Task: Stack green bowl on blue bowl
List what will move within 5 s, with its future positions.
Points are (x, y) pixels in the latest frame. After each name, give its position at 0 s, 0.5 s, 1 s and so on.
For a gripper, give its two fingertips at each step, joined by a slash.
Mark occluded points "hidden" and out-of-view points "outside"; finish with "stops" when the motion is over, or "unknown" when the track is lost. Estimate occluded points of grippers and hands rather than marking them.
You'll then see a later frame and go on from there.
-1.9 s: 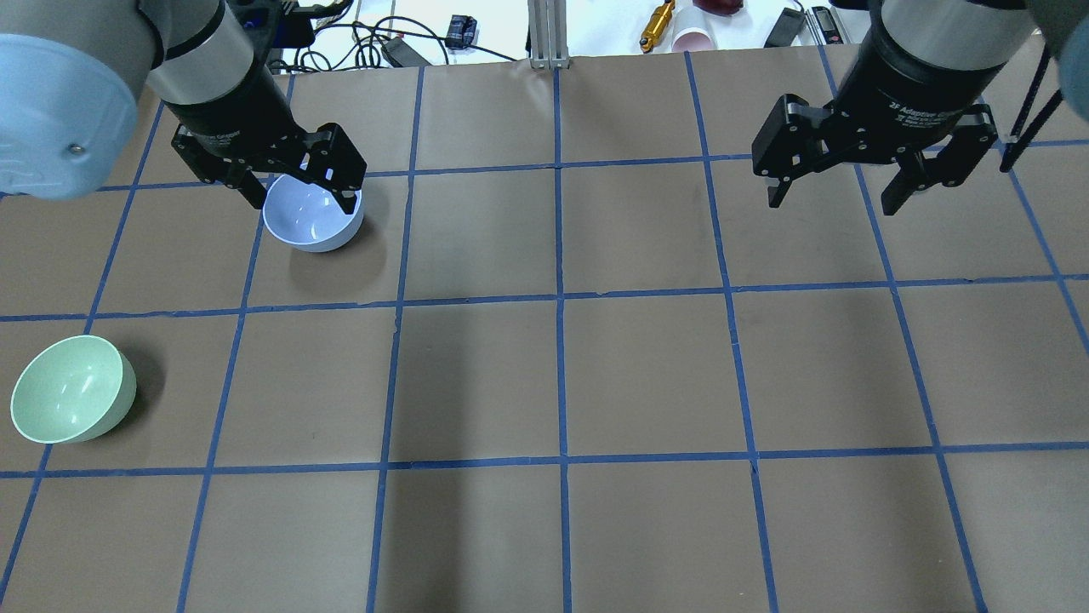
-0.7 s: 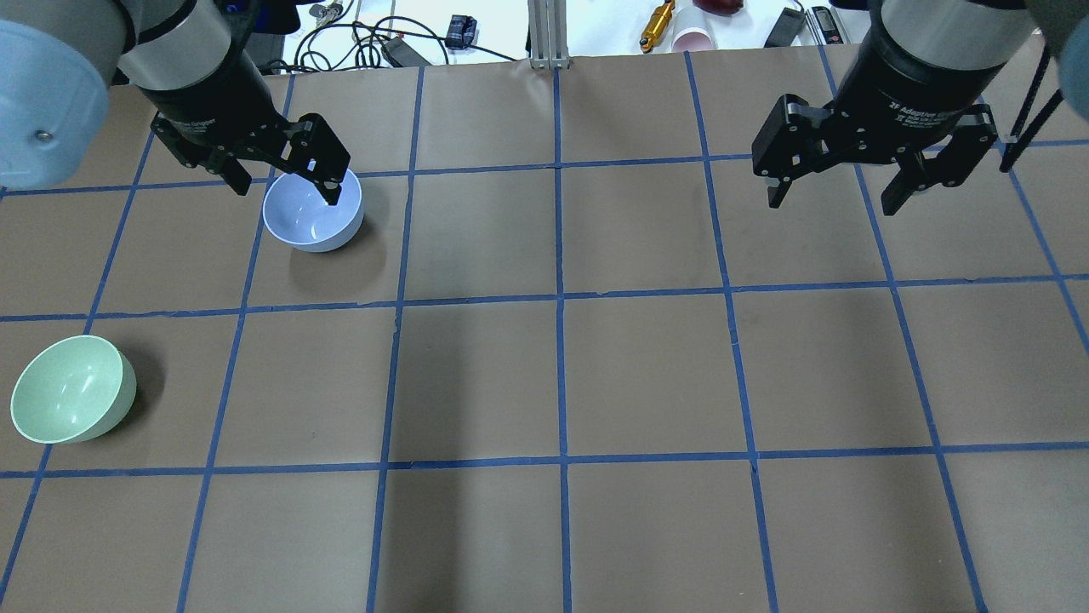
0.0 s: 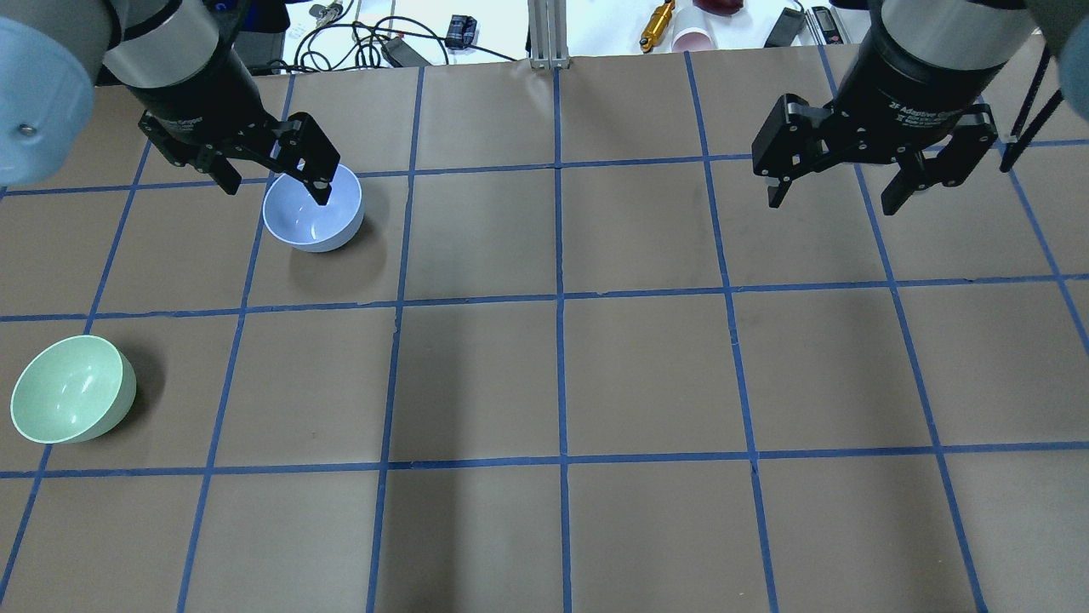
robot's left gripper: (241, 188)/(324, 197) (200, 191)/(282, 196) (101, 218)/(179, 219) (9, 276)/(69, 288) outside/(27, 347) outside/(32, 385) (0, 387)/(48, 395) (22, 388)/(68, 391) (34, 395)/(78, 397) (38, 398)/(80, 398) (56, 402)/(76, 402)

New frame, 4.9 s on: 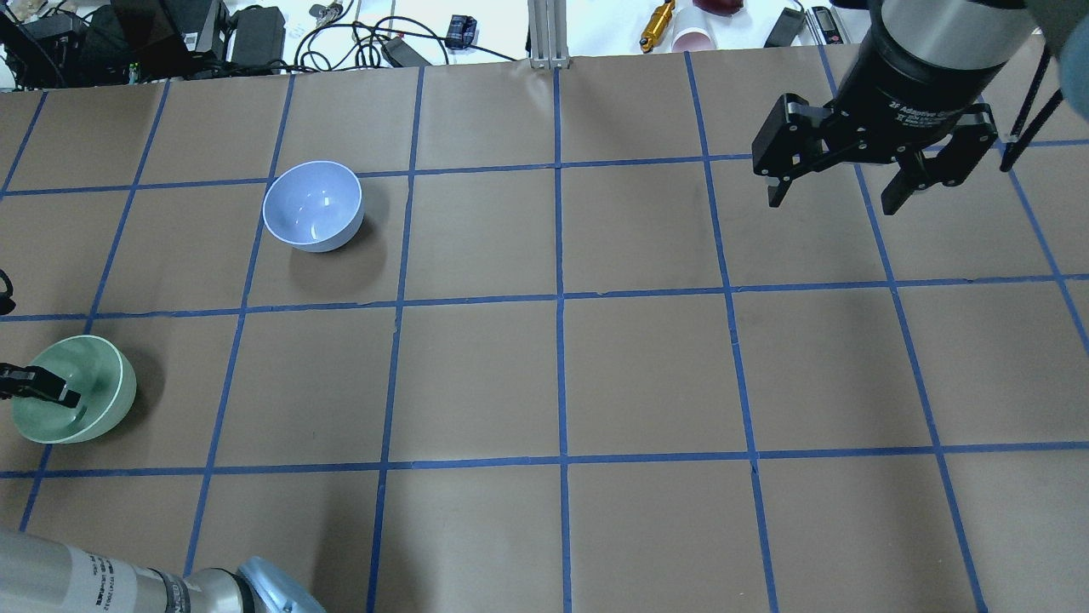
green bowl: (73, 390) (77, 392) (81, 396) (77, 390) (67, 364) (100, 301) (186, 212) (254, 161) (271, 155) (282, 154) (292, 155)
robot's left gripper: (50, 401)/(78, 401) (62, 402)/(71, 402) (65, 406)/(71, 406) (61, 405)/(66, 405) (45, 382)/(50, 381) (68, 325)/(74, 324) (154, 244)/(160, 241) (221, 196)/(227, 193) (239, 187)/(244, 185) (249, 180)/(255, 177) (264, 187)/(269, 185)

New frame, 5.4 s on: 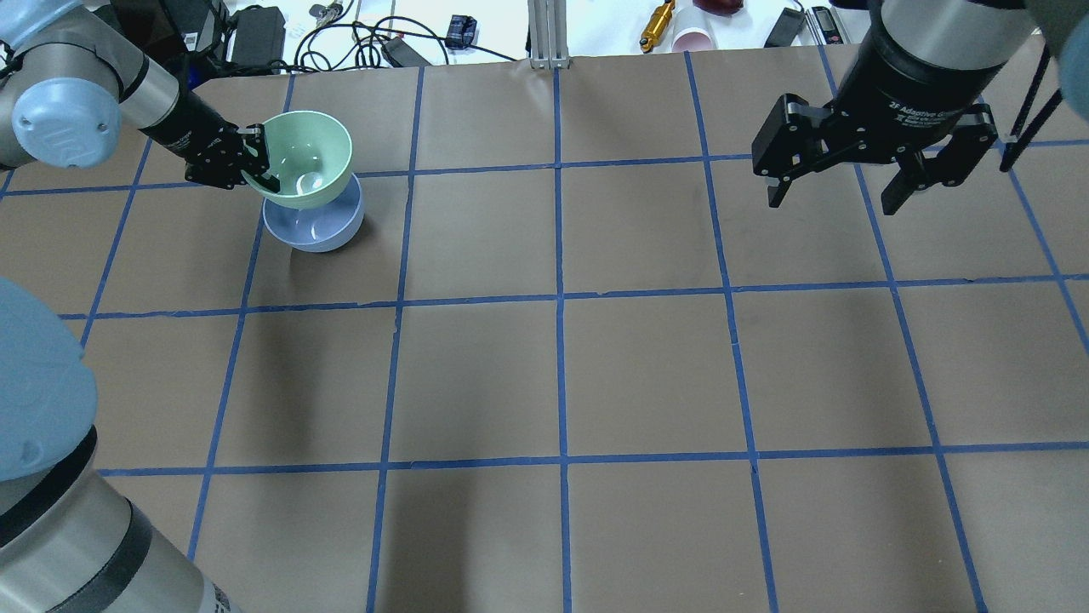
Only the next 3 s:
green bowl: (299, 160) (304, 179) (308, 198) stops
robot's left gripper: (272, 190)/(277, 187) (264, 201)/(283, 192) (226, 198)/(279, 177) (224, 176)/(290, 167) (240, 171)/(317, 169) (238, 177)/(320, 177) (234, 187)/(317, 189)

